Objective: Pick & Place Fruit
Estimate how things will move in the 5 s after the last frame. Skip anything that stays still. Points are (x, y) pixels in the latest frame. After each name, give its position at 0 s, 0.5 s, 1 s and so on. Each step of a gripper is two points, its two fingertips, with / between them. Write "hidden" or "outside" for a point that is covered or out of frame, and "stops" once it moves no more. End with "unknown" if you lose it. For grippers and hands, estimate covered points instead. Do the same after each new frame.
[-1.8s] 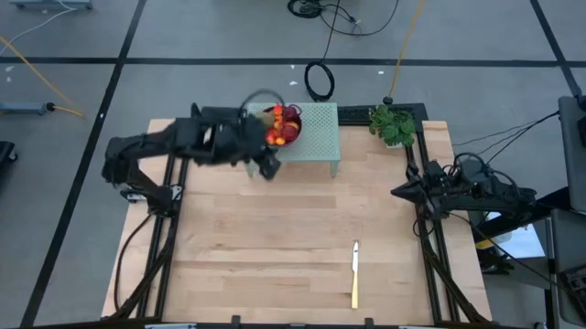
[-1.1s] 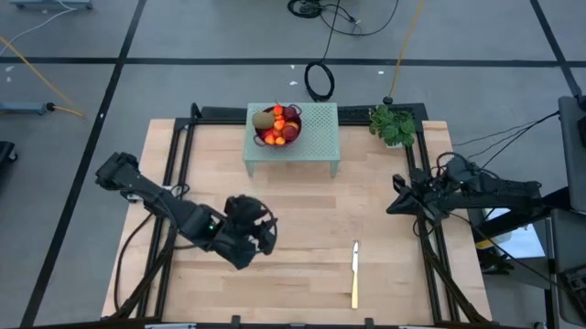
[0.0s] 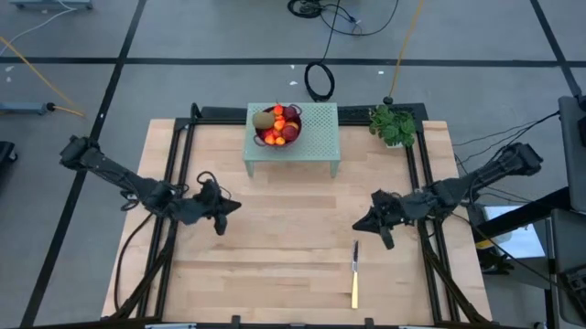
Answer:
robot's left gripper: (242, 205)/(242, 205) (242, 206)/(242, 206) (243, 207)/(243, 207) (243, 207)/(243, 207) (243, 210)/(243, 210) (237, 206)/(237, 207) (230, 200)/(230, 200) stops
robot's right gripper: (354, 227)/(354, 227) (351, 251)/(351, 251) (358, 273)/(358, 273) (362, 287)/(362, 287) (360, 292)/(360, 292) (362, 286)/(362, 286) (361, 287)/(363, 286) (353, 288)/(366, 286) (348, 289)/(361, 287) (347, 292)/(358, 290) (345, 296)/(357, 294)

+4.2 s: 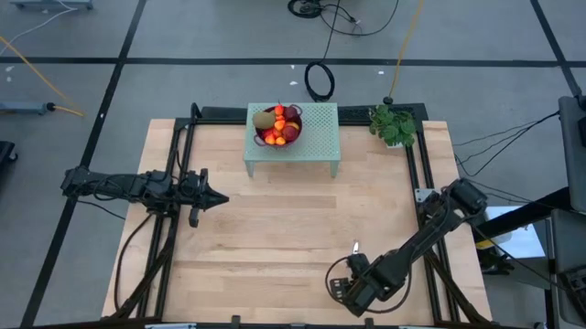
knife with cream handle: (355, 275) (355, 275) (355, 275) (352, 275) (353, 269) (340, 235) (333, 186) (330, 146) (330, 127) (327, 121) (322, 125)
robot's right gripper: (344, 292)/(356, 290) (347, 292)/(359, 291) (347, 294)/(359, 293) (352, 293)/(355, 292) (353, 287)/(357, 287) (338, 256)/(341, 256) (325, 203)/(328, 202) (331, 159)/(333, 158) (327, 135)/(330, 135) (326, 134)/(329, 134) (319, 135)/(322, 136)

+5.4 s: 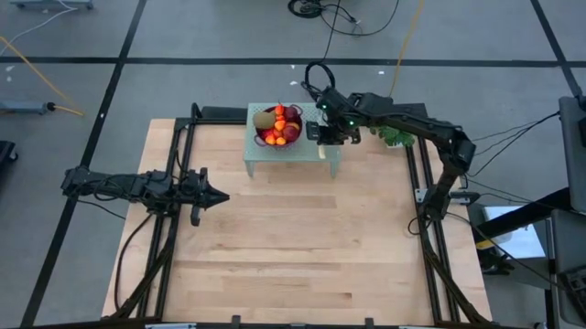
robot's right gripper: (317, 141)/(320, 141) (318, 140)/(321, 140) (319, 140)/(322, 140) (317, 139)/(320, 139) (319, 139)/(322, 139) (320, 140)/(325, 141) (320, 141)/(323, 141) (316, 137)/(319, 138) (316, 134)/(318, 134) (337, 119)/(337, 119) (351, 118)/(351, 118)

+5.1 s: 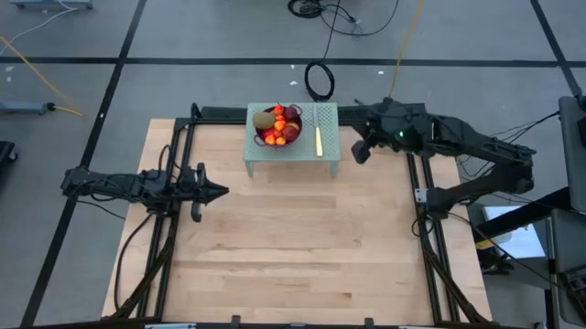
robot's left gripper: (230, 190)/(230, 191) (230, 188)/(230, 189) (229, 182)/(229, 183) (229, 178)/(229, 179) (230, 175)/(230, 176) (229, 169)/(229, 170) (226, 162)/(227, 163) stops
robot's right gripper: (352, 123)/(352, 123) (351, 161)/(351, 161) (368, 168)/(368, 168) (375, 168)/(375, 168) (367, 181)/(367, 181) (372, 184)/(372, 184) (373, 178)/(373, 178) stops

